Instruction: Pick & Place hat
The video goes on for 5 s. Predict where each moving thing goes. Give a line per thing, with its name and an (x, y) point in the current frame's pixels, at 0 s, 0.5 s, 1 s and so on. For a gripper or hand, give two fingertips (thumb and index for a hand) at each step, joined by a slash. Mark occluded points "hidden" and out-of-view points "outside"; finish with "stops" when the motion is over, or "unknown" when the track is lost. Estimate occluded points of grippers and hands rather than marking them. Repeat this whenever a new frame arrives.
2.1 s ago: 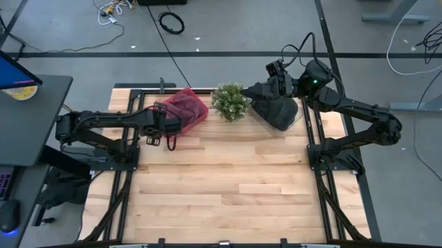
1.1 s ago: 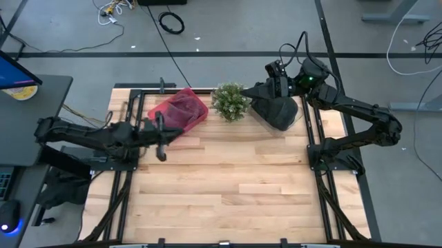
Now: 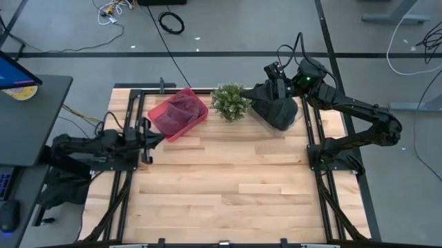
robot's left gripper: (166, 135)/(166, 135) (172, 149)/(172, 149) stops
robot's right gripper: (245, 93)/(240, 95) (243, 100)/(240, 101) (258, 114)/(257, 114) (273, 129)/(273, 129) (280, 134)/(280, 134) (283, 137)/(283, 137) (286, 140)/(286, 140) (280, 145)/(280, 145) (276, 150)/(276, 149) stops

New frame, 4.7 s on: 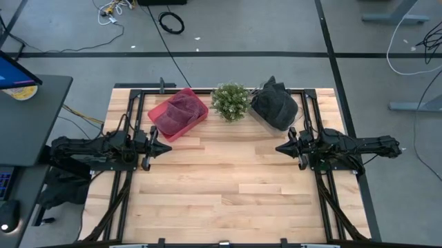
human hand: outside outside (0, 212)/(6, 200) (0, 217)/(4, 205) (0, 221)/(3, 210) (0, 223)/(3, 212) stops

